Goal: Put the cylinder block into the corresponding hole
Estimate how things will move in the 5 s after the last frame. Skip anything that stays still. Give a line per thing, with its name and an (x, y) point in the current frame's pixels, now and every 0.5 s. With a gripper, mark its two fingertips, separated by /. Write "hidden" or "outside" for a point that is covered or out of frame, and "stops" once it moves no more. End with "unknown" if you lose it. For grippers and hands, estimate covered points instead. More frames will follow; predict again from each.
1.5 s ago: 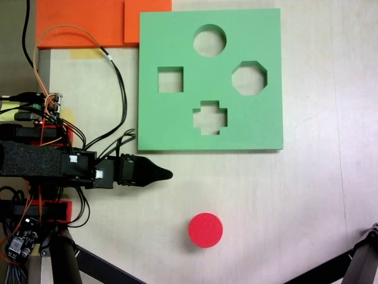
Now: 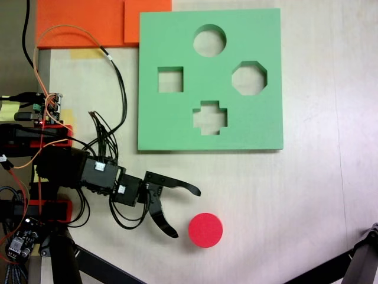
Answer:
red cylinder block: (206, 230) (207, 233) (207, 222) (203, 153) (198, 85) (203, 33) (210, 29) (211, 33) (209, 37) stops
black robot gripper: (200, 193)/(177, 237) (214, 211)/(192, 250) (223, 210)/(205, 246) (210, 138)/(209, 173) (196, 66)/(213, 101) (195, 12)/(223, 45) (203, 9)/(230, 40) (204, 14)/(231, 45) (197, 21)/(224, 56) (181, 89)/(190, 104) (178, 179)/(179, 179)

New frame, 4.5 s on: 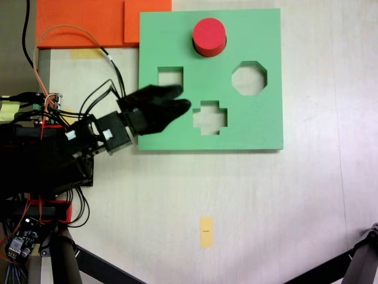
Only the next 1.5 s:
black robot gripper: (181, 89)/(190, 104) (178, 179)/(179, 179) (171, 179)/(172, 178) (171, 179)/(172, 179)

